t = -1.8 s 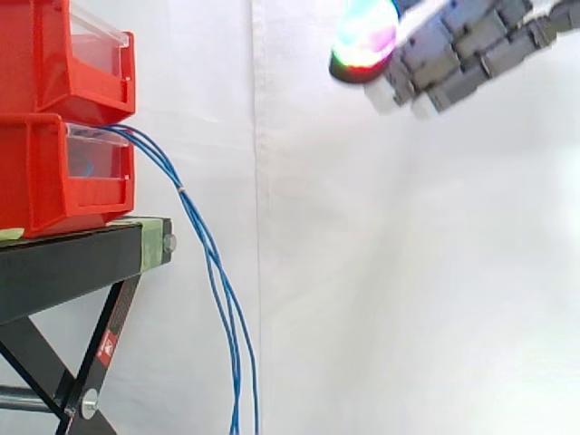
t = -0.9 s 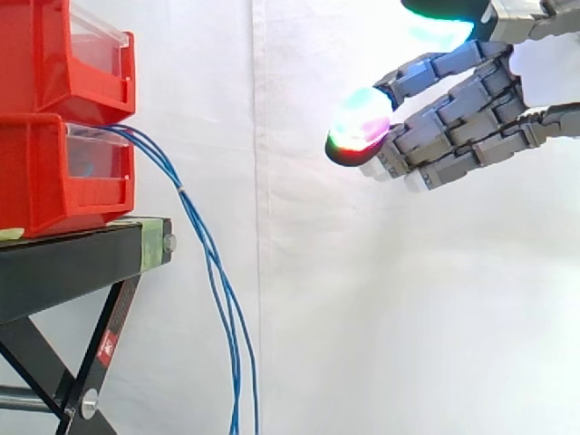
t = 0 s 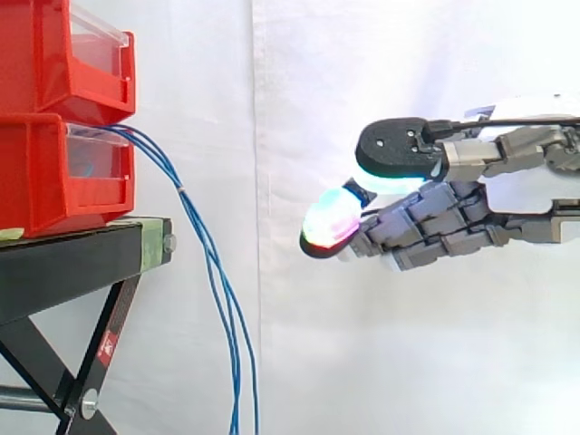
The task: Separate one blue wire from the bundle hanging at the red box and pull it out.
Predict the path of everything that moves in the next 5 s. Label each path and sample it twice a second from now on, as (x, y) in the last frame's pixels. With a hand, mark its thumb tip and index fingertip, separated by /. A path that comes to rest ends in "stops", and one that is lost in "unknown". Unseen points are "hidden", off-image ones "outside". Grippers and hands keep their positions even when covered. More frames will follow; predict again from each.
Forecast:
blue wire bundle: (215, 261) (215, 261) (209, 262) (203, 262) (205, 262) (215, 262) (221, 261) stops
five-fingered robot hand: (362, 177)/(317, 227) (266, 188)/(237, 227) (229, 185)/(206, 221) (191, 181)/(174, 214) (169, 179)/(158, 209) (169, 181)/(164, 208) (170, 181)/(169, 209) (172, 182)/(175, 211) (171, 185)/(175, 213) (169, 187)/(173, 214) (167, 177)/(171, 205)

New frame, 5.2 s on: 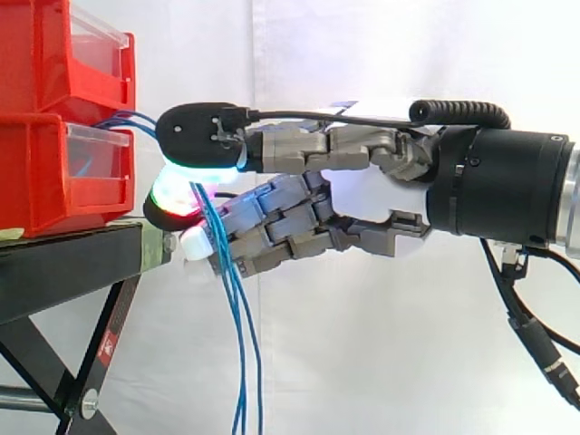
blue wire bundle: (224, 255) (223, 266) (220, 266) (223, 255) (286, 232) (315, 228) (318, 233) (333, 238) (350, 243) (374, 244) (393, 222)
five-fingered robot hand: (168, 165)/(169, 194) (174, 198)/(173, 233) (173, 199)/(170, 233) (177, 166)/(169, 200) (192, 130)/(175, 169) (197, 140)/(180, 178) (198, 147)/(182, 184) (200, 156)/(185, 192) (209, 169)/(196, 205) (244, 189)/(239, 223) (265, 179)/(266, 211)

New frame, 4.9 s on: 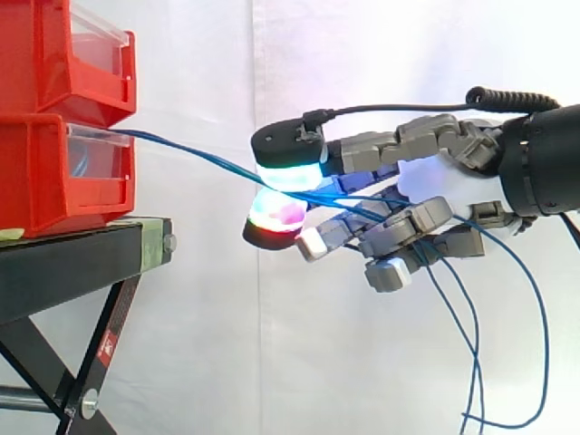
blue wire bundle: (393, 222) (393, 223) (399, 207) (405, 197) (408, 193) (408, 195) (408, 195) (407, 195) (404, 189) (402, 175) (402, 164)
five-fingered robot hand: (265, 179)/(266, 211) (266, 179)/(267, 211) (272, 166)/(271, 195) (279, 161)/(278, 187) (281, 154)/(281, 184) (281, 148)/(281, 183) (280, 141)/(281, 183) (279, 132)/(282, 182) (279, 128)/(280, 175) (277, 121)/(277, 159) (276, 117)/(275, 147)

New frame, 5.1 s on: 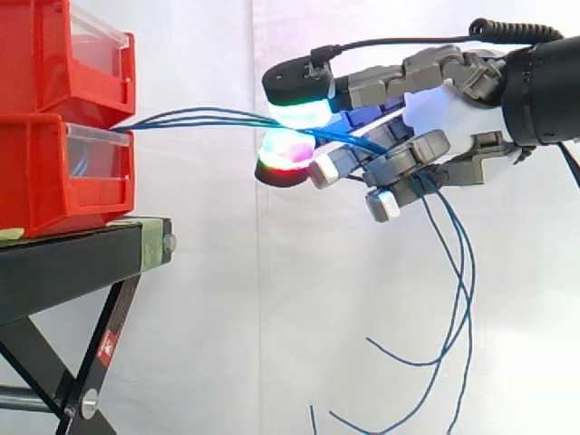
blue wire bundle: (402, 163) (399, 163) (401, 163) (401, 163) (401, 163) (398, 157) (389, 147) (390, 145) (384, 147) (390, 148) (398, 158)
five-fingered robot hand: (276, 118)/(275, 148) (276, 123)/(271, 145) (278, 157)/(268, 143) (277, 142)/(269, 143) (276, 127)/(271, 143) (272, 111)/(266, 132) (267, 91)/(261, 117) (266, 84)/(262, 112) (266, 91)/(260, 116) (266, 90)/(264, 119) (268, 110)/(268, 137)

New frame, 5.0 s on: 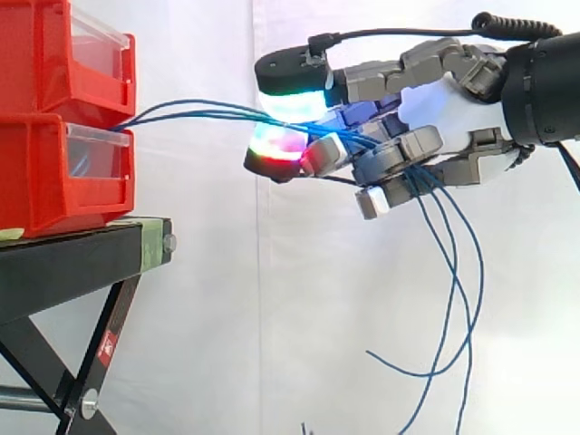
blue wire bundle: (398, 158) (393, 155) (395, 155) (393, 156) (400, 146) (395, 147) (389, 153) stops
five-fingered robot hand: (268, 110)/(268, 137) (264, 83)/(271, 132) (266, 104)/(271, 132) (266, 108)/(270, 133) (267, 107)/(273, 132) (267, 98)/(273, 127) (265, 101)/(271, 127) (262, 100)/(274, 130) (261, 92)/(275, 127) (261, 91)/(275, 125) (260, 78)/(275, 124)

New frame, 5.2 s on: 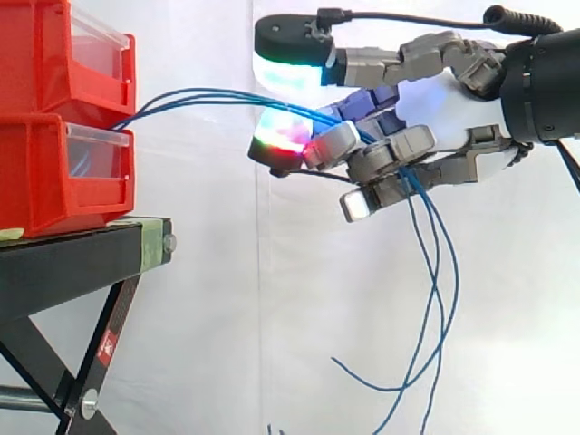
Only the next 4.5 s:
five-fingered robot hand: (260, 73)/(275, 124) (261, 99)/(274, 126) (260, 83)/(273, 124) (260, 82)/(272, 123) (260, 96)/(268, 126) (261, 111)/(262, 130) (259, 99)/(261, 126) (257, 88)/(259, 122) stops

